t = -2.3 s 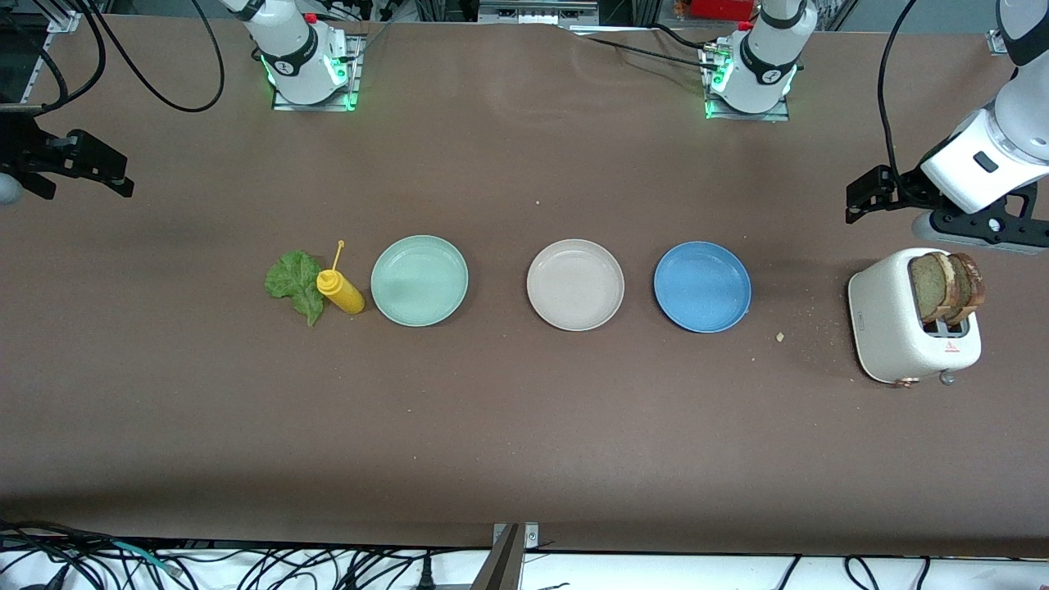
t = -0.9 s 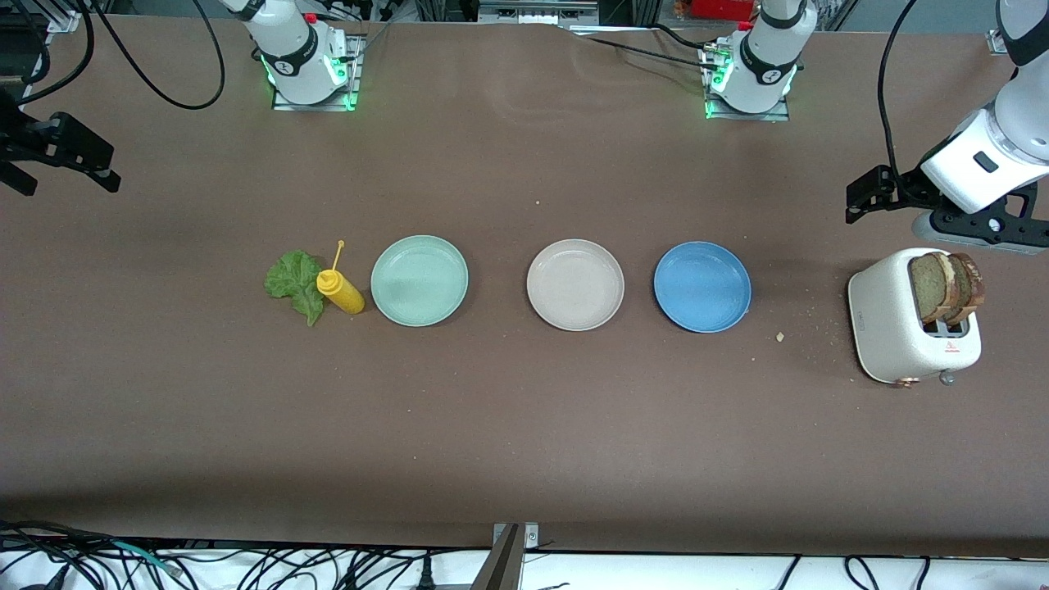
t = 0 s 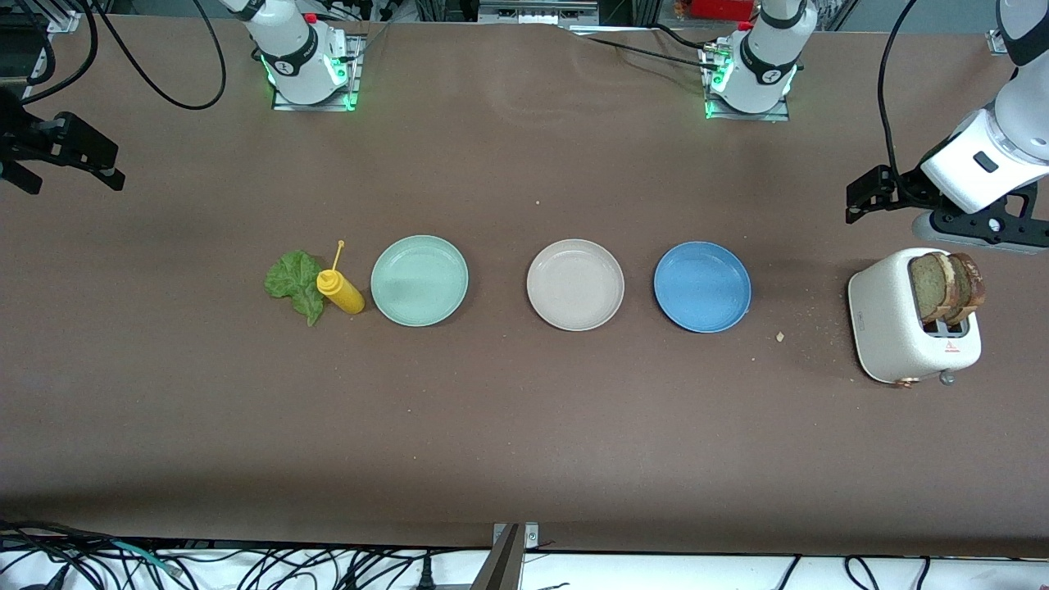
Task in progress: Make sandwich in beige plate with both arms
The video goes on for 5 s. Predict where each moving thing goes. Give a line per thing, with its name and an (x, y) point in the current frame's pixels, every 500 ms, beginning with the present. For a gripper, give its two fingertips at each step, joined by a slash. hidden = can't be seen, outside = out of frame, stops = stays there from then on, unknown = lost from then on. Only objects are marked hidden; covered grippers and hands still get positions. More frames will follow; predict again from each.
robot's left gripper: (850, 216)/(915, 226) (850, 216)/(915, 226) (850, 216)/(915, 226) (850, 215)/(915, 225) (850, 215)/(915, 225) (850, 216)/(915, 225) (882, 236)/(945, 239) (926, 280)/(988, 282) (912, 291)/(969, 293) (909, 281)/(963, 284) (908, 278)/(949, 279)

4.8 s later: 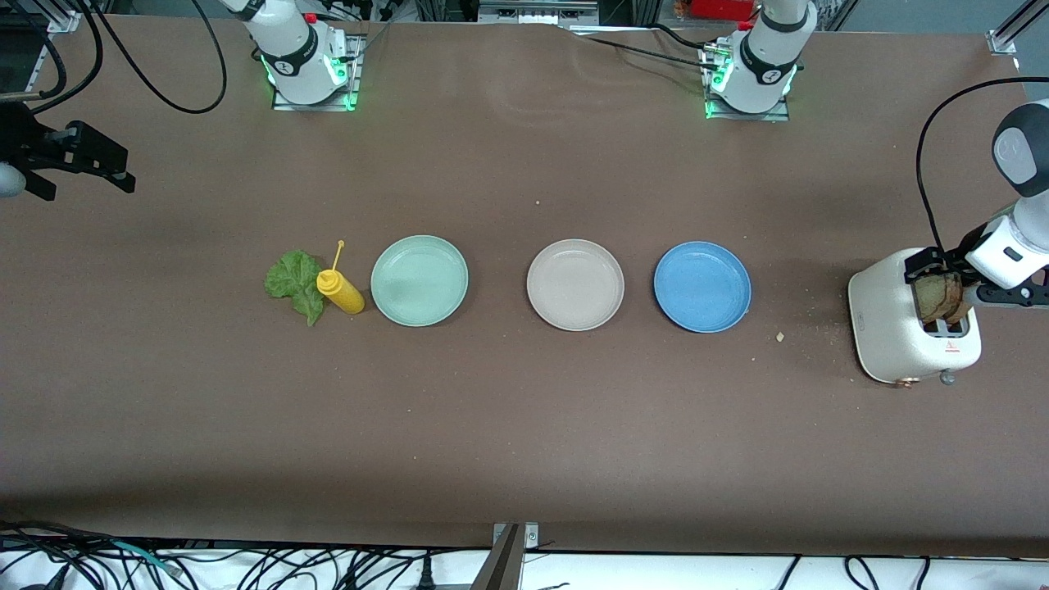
bread slice: (934, 287) (934, 287) (935, 290) (917, 291) (850, 284) (741, 269) (636, 262) (582, 275) (578, 279) (572, 276) (580, 284)
robot's left gripper: (908, 278)/(959, 280) (917, 280)/(932, 280) (927, 282)/(933, 282) (939, 279)/(944, 280) (868, 260)/(874, 261) (743, 247)/(747, 248) (641, 258)/(644, 258) (597, 273)/(600, 275) (589, 278)/(591, 280) (584, 270)/(590, 276) (597, 271)/(617, 293)

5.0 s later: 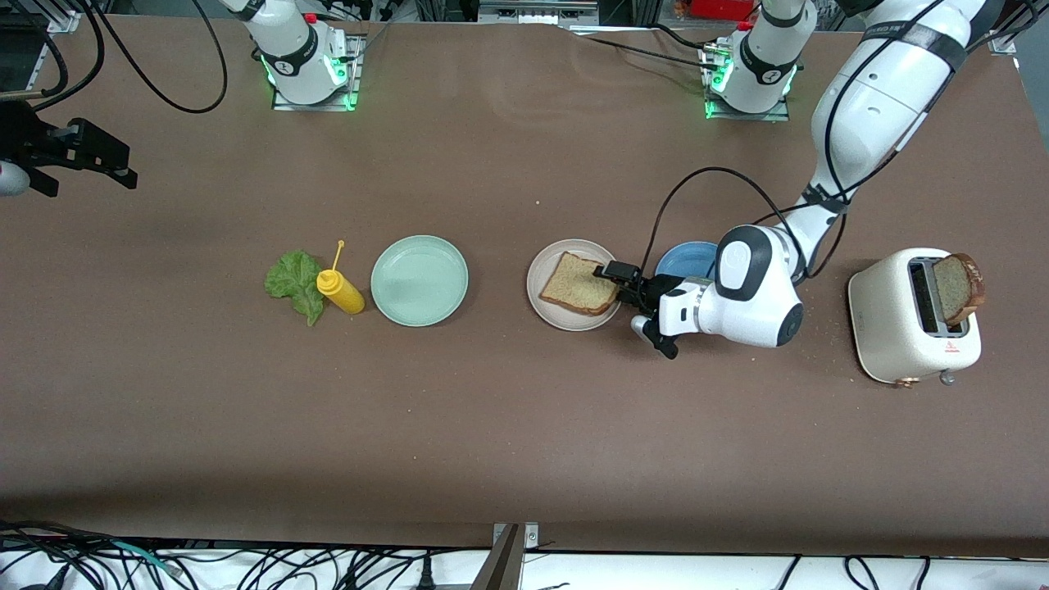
robot's left gripper: (596, 271)/(616, 293) (623, 278)/(647, 306) (688, 275)/(723, 305) (769, 270)/(827, 286) (850, 257)/(915, 262) (831, 225)/(896, 230) (831, 214)/(894, 218) stops
robot's right gripper: (59, 190)/(131, 183) (61, 190)/(133, 183) (66, 192)/(137, 185) (101, 219)/(167, 211) (161, 278)/(220, 260) (218, 321)/(256, 279) (263, 338)/(276, 289) (283, 330)/(284, 283) (316, 314)/(314, 273) (326, 312)/(325, 271) (351, 316)/(352, 288)

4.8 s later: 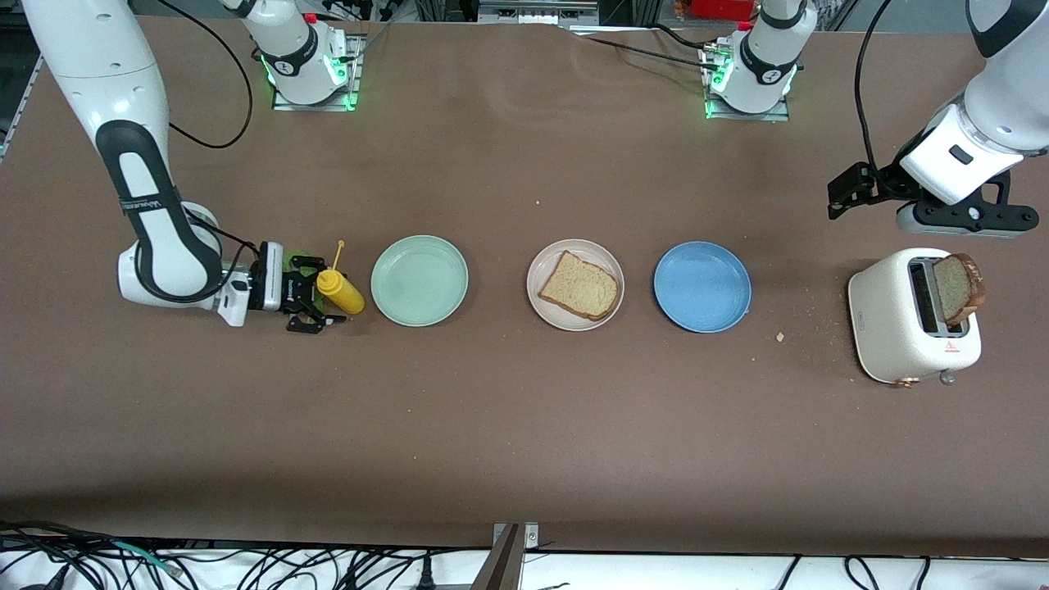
yellow mustard bottle: (339, 288) (341, 292) (371, 277) (438, 256) (457, 244) (474, 231) (485, 226) (485, 234) (481, 245) (427, 260) (382, 278)
robot's right gripper: (344, 317)/(345, 279) (341, 321)/(342, 306) (354, 293)/(355, 284) (419, 264)/(422, 256) (441, 248)/(444, 240) (447, 223)/(449, 216) (460, 232)/(462, 225) (459, 240)/(460, 234) (459, 246)/(460, 239) (409, 262)/(412, 253) (352, 288)/(352, 278)

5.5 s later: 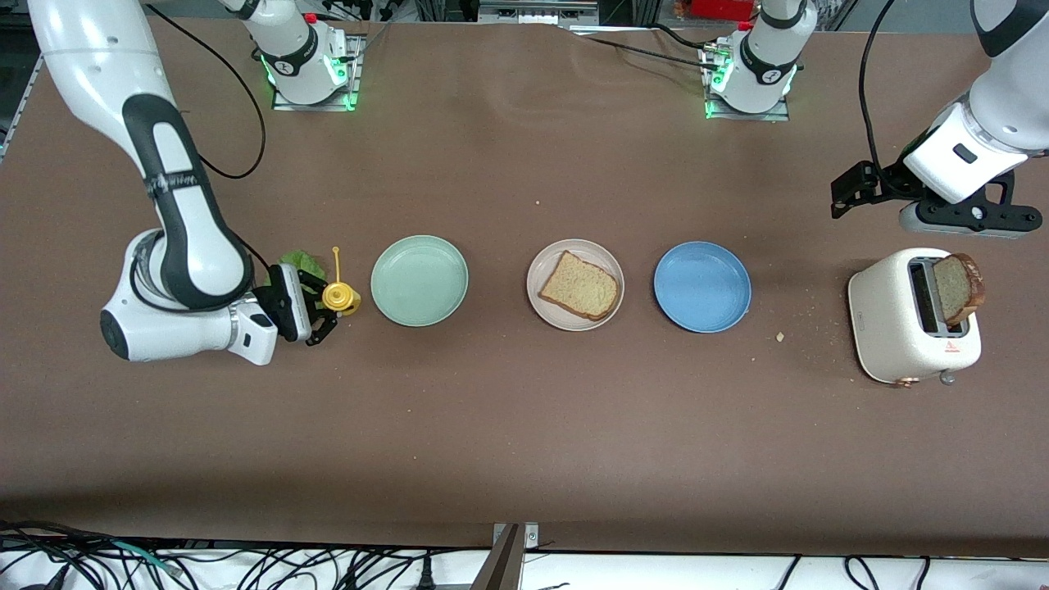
green lettuce leaf: (297, 284) (297, 284) (297, 284) (297, 284) (297, 284) (297, 284) (298, 278) (278, 284) (276, 257) (330, 231) (434, 236)
robot's right gripper: (348, 306)/(346, 297) (358, 304)/(355, 296) (357, 304)/(355, 293) (329, 331)/(323, 293) (276, 323)/(272, 280) (278, 297)/(277, 258) (277, 285)/(277, 273) (252, 284)/(252, 283) (244, 250)/(244, 249) (300, 222)/(300, 221) (418, 225)/(418, 223)

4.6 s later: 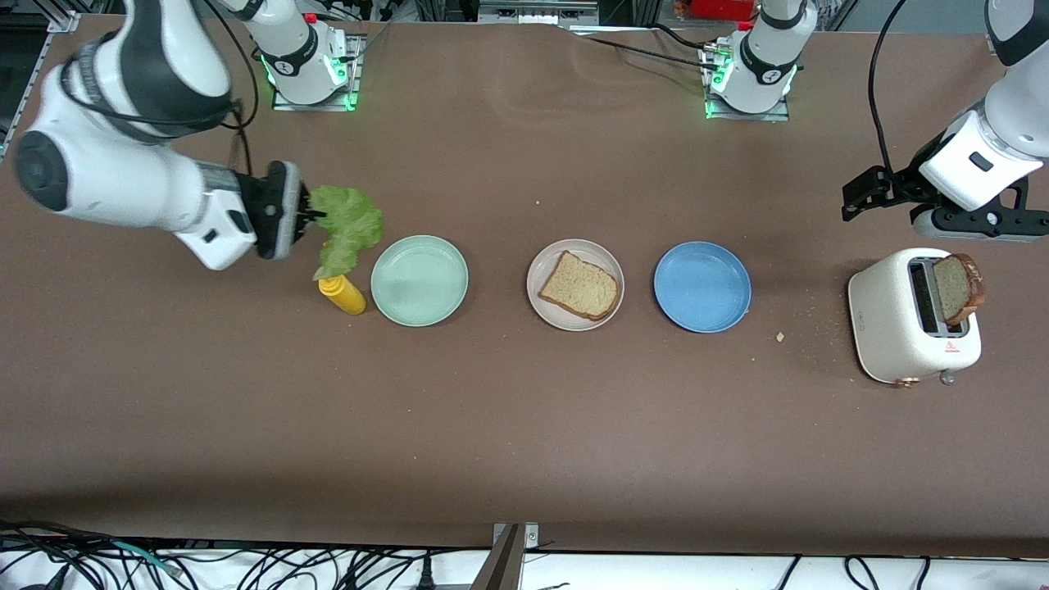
green lettuce leaf: (344, 226) (453, 241) (548, 262) (570, 269) (570, 278) (562, 281) stops
robot's left gripper: (846, 214)/(908, 218) (845, 214)/(907, 218) (845, 214)/(907, 218) (845, 214)/(907, 218) (847, 215)/(909, 218) (869, 228)/(929, 227) (891, 245)/(952, 242) (926, 279)/(983, 279) (949, 293)/(1003, 293) (939, 284)/(989, 285) (961, 281)/(973, 281)
robot's right gripper: (321, 219)/(321, 217) (441, 225)/(441, 224) (540, 240)/(541, 239) (566, 252)/(567, 251) (557, 266)/(558, 265) (537, 290)/(553, 274) (459, 318)/(499, 289) (299, 289)/(350, 265) (206, 229)/(267, 211) (175, 197)/(239, 185) (198, 197)/(259, 184)

